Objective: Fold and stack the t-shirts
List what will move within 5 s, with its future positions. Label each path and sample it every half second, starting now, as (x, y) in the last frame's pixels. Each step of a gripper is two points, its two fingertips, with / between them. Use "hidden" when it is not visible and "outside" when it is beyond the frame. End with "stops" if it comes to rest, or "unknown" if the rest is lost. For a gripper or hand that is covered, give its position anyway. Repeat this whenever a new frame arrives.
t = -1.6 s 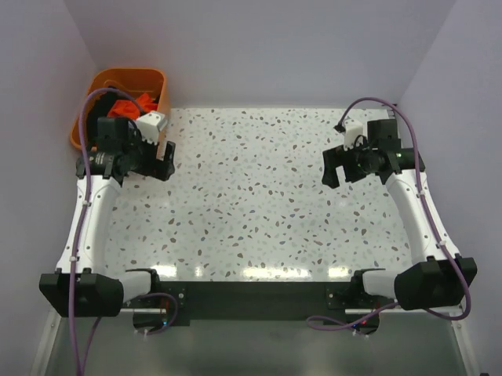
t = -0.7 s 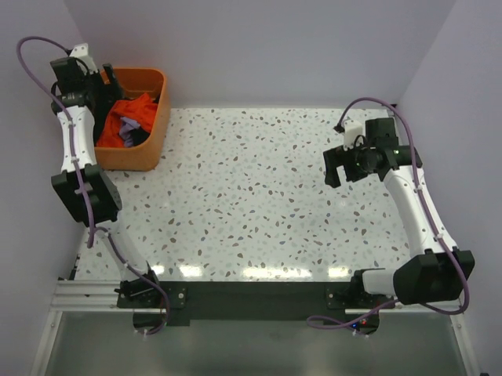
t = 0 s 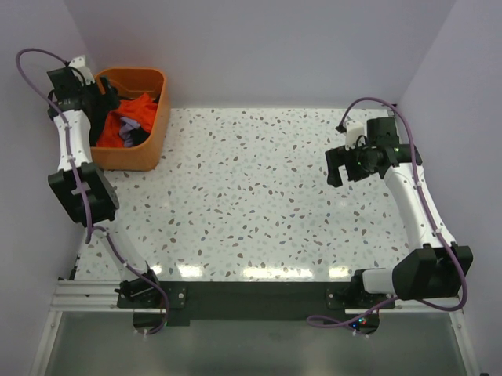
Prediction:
black t-shirt: (110, 121) (110, 121) (110, 121) (108, 118) (95, 95) (84, 88) (67, 77) (75, 119) (203, 118) (247, 167) (243, 181)
orange t-shirt: (128, 119) (128, 119) (128, 119) (128, 118) (128, 111) (145, 119) stops
lavender t-shirt: (128, 129) (128, 129) (128, 129) (128, 128) (128, 118) (131, 115) (129, 119) (121, 121) hidden (121, 121) (121, 121)
robot's left gripper: (99, 107)/(120, 102) (89, 90)/(110, 86) (95, 102)/(114, 100) (101, 95)/(101, 95) (62, 34)/(62, 34) outside outside outside outside (163, 81)/(189, 89) (199, 161)/(215, 175)
robot's right gripper: (328, 181)/(353, 172) (329, 183)/(353, 174) (330, 186)/(353, 178) (330, 185)/(353, 177) (329, 184)/(353, 176) (331, 182)/(356, 174) (331, 182)/(355, 174) (329, 180)/(354, 172) (331, 177)/(356, 169) (332, 182)/(356, 172) (318, 196)/(338, 187)

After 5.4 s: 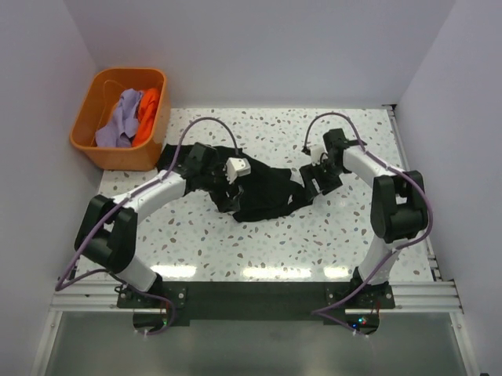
black t-shirt: (243, 181) (255, 162) (268, 143) (285, 125) (293, 145) (300, 165) (304, 180) (304, 180) (300, 176) (293, 172) (294, 172)
robot's left gripper: (231, 191)/(239, 209) (247, 202)/(249, 205) (224, 139)/(224, 139) (186, 85)/(186, 85) (172, 67)/(172, 67) (174, 100)/(199, 102) (177, 109)/(200, 119) (219, 126)/(230, 135) (211, 148)/(213, 150) (198, 196)/(203, 201) (208, 171)/(213, 175)
robot's right gripper: (307, 200)/(322, 194) (308, 197)/(310, 196) (318, 157)/(318, 157) (372, 97)/(373, 96) (409, 56)/(410, 56) (317, 72)/(343, 61) (332, 142)/(357, 127) (340, 202)/(351, 194) (351, 211)/(359, 205) (348, 151)/(357, 143) (339, 190)/(348, 184)

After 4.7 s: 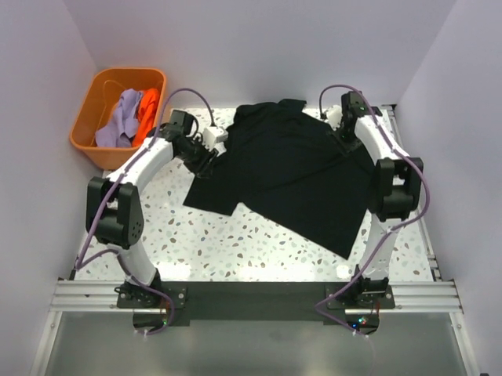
black t-shirt: (293, 172) (294, 172) (295, 172) (295, 172) (295, 172) (284, 175) (278, 176) (277, 177) (277, 182) (277, 189) (275, 202)
robot's left gripper: (206, 170)/(211, 176) (208, 165)/(214, 169) (212, 153)/(222, 161) (219, 156)/(226, 163) (218, 159)/(219, 161) (197, 173)/(197, 173) (185, 183)/(196, 186) (212, 219)/(215, 230) (225, 255)/(222, 265) (213, 157)/(219, 166) (195, 187)/(200, 192)
robot's right gripper: (346, 156)/(355, 149) (338, 216)/(345, 210) (345, 224)/(352, 218) (345, 223)/(352, 218) (346, 223)/(352, 218) (348, 221)/(354, 216) (348, 210)/(354, 204) (349, 214)/(355, 208) (358, 214)/(365, 209) (357, 208)/(363, 204) (357, 216)/(362, 212)

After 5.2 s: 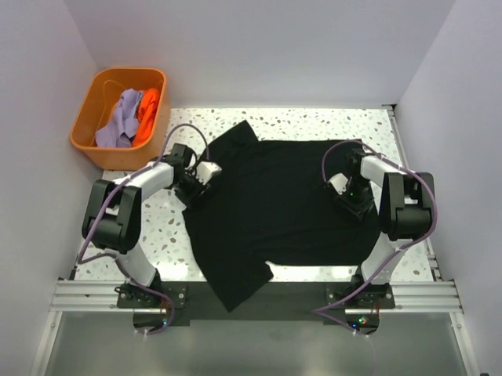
black t-shirt: (273, 208) (273, 213) (273, 213) (273, 213) (272, 209) (271, 203) (271, 203) (271, 204) (269, 201) (267, 199) (265, 197)
robot's left gripper: (193, 203)/(197, 208) (220, 115)/(229, 122) (228, 126)/(238, 131) (236, 129)/(246, 136) (234, 128)/(234, 128) (214, 124)/(214, 124) (206, 117)/(217, 122) (217, 107)/(227, 114) (225, 120)/(230, 127) (210, 110)/(221, 120) (196, 118)/(214, 132)
robot's right gripper: (357, 224)/(362, 220) (347, 179)/(351, 176) (346, 173)/(350, 171) (344, 167)/(349, 165) (343, 166)/(346, 165) (344, 167)/(347, 166) (343, 167)/(346, 165) (340, 174)/(343, 173) (329, 179)/(333, 177) (327, 178)/(335, 173) (329, 187)/(335, 183)

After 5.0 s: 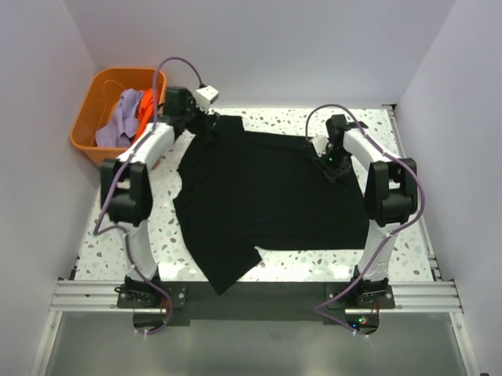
black t-shirt: (265, 197) (265, 197) (266, 202) (264, 207) (264, 207) (264, 207) (264, 207) (264, 206) stops
robot's left gripper: (196, 118)/(214, 132) (195, 210)/(201, 225) (187, 221)/(189, 236) (196, 155)/(206, 172) (200, 113)/(218, 120) (199, 116)/(217, 122) (194, 118)/(213, 122) (199, 119)/(214, 123) (211, 118)/(211, 118) (214, 103)/(214, 103) (205, 111)/(205, 111)
robot's right gripper: (329, 187)/(335, 183) (346, 220)/(350, 217) (350, 239)/(353, 236) (346, 180)/(352, 177) (344, 150)/(351, 148) (343, 147)/(355, 144) (345, 144)/(348, 143) (346, 144)/(346, 144) (346, 148)/(346, 148) (350, 138)/(350, 138) (350, 146)/(350, 146)

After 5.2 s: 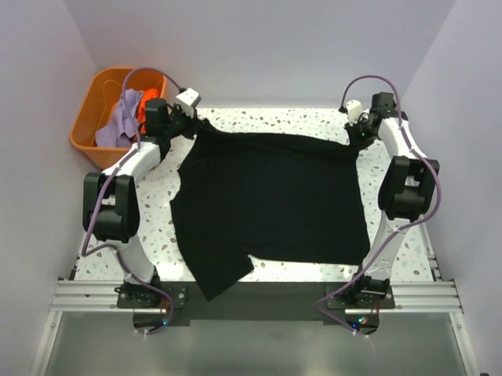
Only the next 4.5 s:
black t-shirt: (264, 204) (264, 213) (264, 219) stops
robot's left gripper: (203, 122)/(203, 122) (200, 152)/(200, 152) (199, 177)/(199, 177) (196, 186)/(202, 194) (205, 163)/(213, 174) (215, 177)/(222, 187) (219, 167)/(227, 178) (225, 174)/(227, 178) (226, 180)/(226, 180) (229, 207)/(230, 213)
robot's right gripper: (351, 148)/(351, 148) (351, 164)/(351, 164) (351, 174)/(351, 174) (352, 181)/(357, 175) (354, 167)/(359, 162) (350, 187)/(357, 182) (354, 195)/(360, 189) (358, 190)/(358, 189) (359, 185)/(359, 185) (359, 186)/(361, 183)

